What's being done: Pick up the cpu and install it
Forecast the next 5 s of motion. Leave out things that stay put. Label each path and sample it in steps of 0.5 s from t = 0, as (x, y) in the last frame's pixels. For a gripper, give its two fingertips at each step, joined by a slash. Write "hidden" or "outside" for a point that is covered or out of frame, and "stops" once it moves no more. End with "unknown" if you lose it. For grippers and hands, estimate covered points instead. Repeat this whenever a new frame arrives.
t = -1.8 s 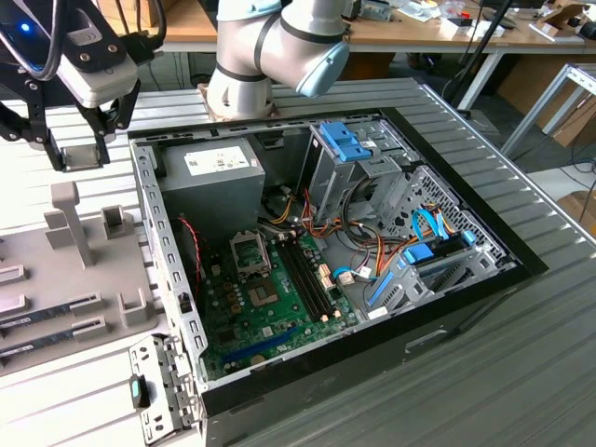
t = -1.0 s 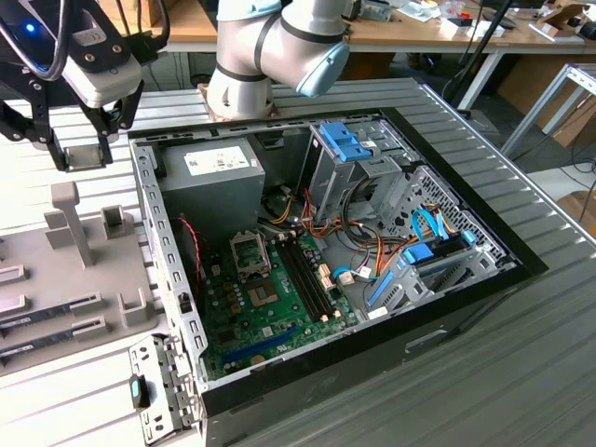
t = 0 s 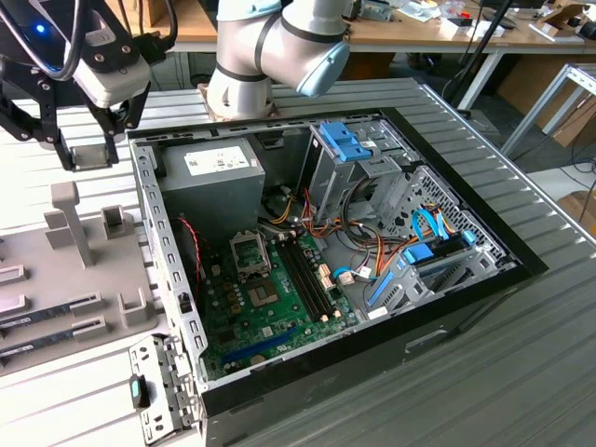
square silver CPU chip: (90, 156) (93, 156) (95, 156) (98, 156) (100, 156) (102, 156) (104, 156) (107, 156) (108, 156) (110, 156) (113, 156)
gripper: (111, 158)/(70, 163) (113, 158)/(73, 163) (115, 158)/(76, 163) (118, 158)/(78, 163) (120, 158)/(80, 163) (122, 158)/(83, 163) (124, 158)/(84, 163) (126, 158)/(87, 163) (128, 157)/(89, 163) (131, 157)/(92, 162) (133, 157)/(94, 162)

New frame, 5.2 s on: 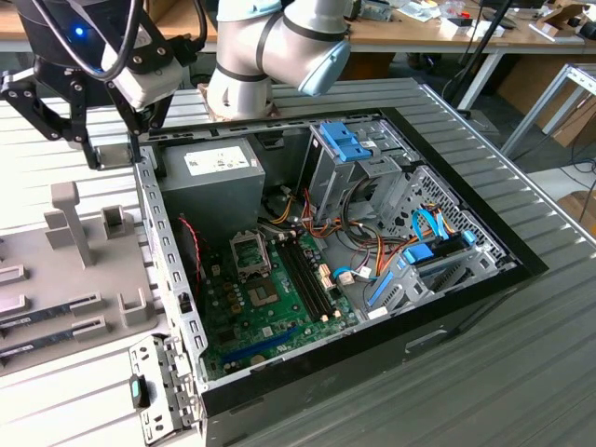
square silver CPU chip: (115, 156) (117, 156) (120, 156) (123, 156) (126, 156) (128, 156) (130, 156) (132, 156) (134, 157) stops
gripper: (134, 157)/(95, 162) (136, 157)/(98, 163) (139, 158)/(101, 163) (141, 158)/(103, 163) (145, 158)/(107, 163) (147, 158)/(109, 163) (149, 158)/(112, 163) (151, 158)/(114, 163) (153, 159)/(116, 164) stops

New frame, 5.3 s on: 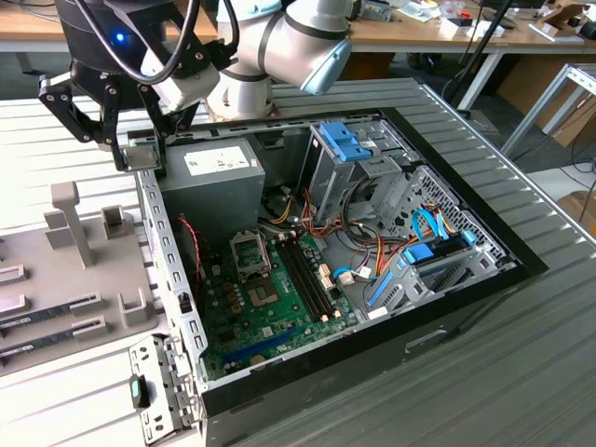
square silver CPU chip: (141, 157) (145, 157) (149, 157) (152, 158) (154, 158) (157, 159) (160, 159) (163, 160) (166, 160) stops
gripper: (160, 159)/(123, 164) (164, 159)/(127, 164) (167, 160)/(131, 165) (170, 160)/(134, 165) (173, 161)/(137, 166) (175, 161)/(139, 166) (177, 161)/(141, 166) (180, 162)/(144, 167) (183, 162)/(147, 167) (186, 162)/(150, 167) (188, 163)/(152, 168)

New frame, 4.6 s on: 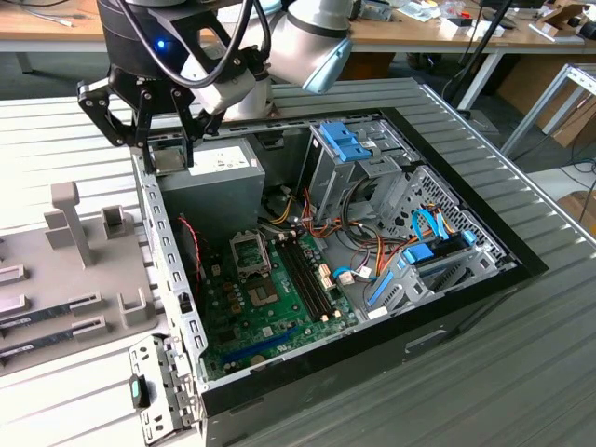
square silver CPU chip: (169, 160) (171, 161) (172, 162) (174, 163) (175, 163) (177, 163) (178, 164) (180, 164) stops
gripper: (186, 162)/(151, 167) (188, 163)/(153, 168) (189, 163)/(154, 169) (191, 164)/(156, 169) (193, 164)/(158, 170) (194, 165)/(160, 170) (196, 165)/(161, 170) (197, 165)/(162, 170) stops

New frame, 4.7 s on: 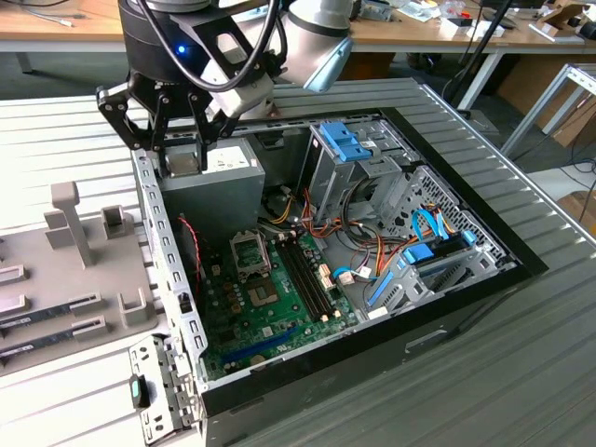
square silver CPU chip: (183, 165) (184, 165) (186, 165) (189, 165) (194, 166) (204, 169) (210, 171) (213, 172) (215, 173) (218, 174) (221, 176)
gripper: (200, 166)/(165, 171) (201, 166)/(167, 171) (203, 166)/(169, 171) (206, 167)/(172, 172) (212, 167)/(178, 172) (223, 170)/(191, 175) (226, 172)/(194, 177) (229, 173)/(197, 179) (231, 174)/(199, 180) (234, 176)/(202, 181) (236, 176)/(204, 182)

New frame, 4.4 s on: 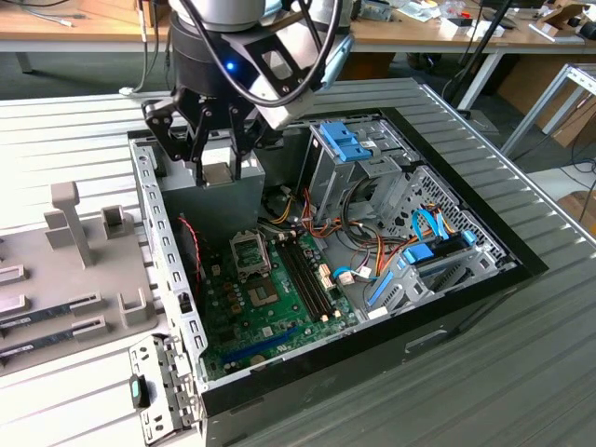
square silver CPU chip: (217, 174) (220, 176) (224, 177) (227, 179) (230, 180) (234, 183) (236, 185) (238, 186) (241, 188) (244, 190) (247, 192)
gripper: (233, 175)/(201, 181) (236, 176)/(204, 182) (239, 178)/(207, 183) (242, 179)/(210, 184) (246, 181)/(214, 187) (249, 184)/(217, 189) (251, 186)/(220, 191) (254, 187)/(222, 193) (256, 189)/(225, 195) (258, 190)/(227, 196) (261, 192)/(230, 198)

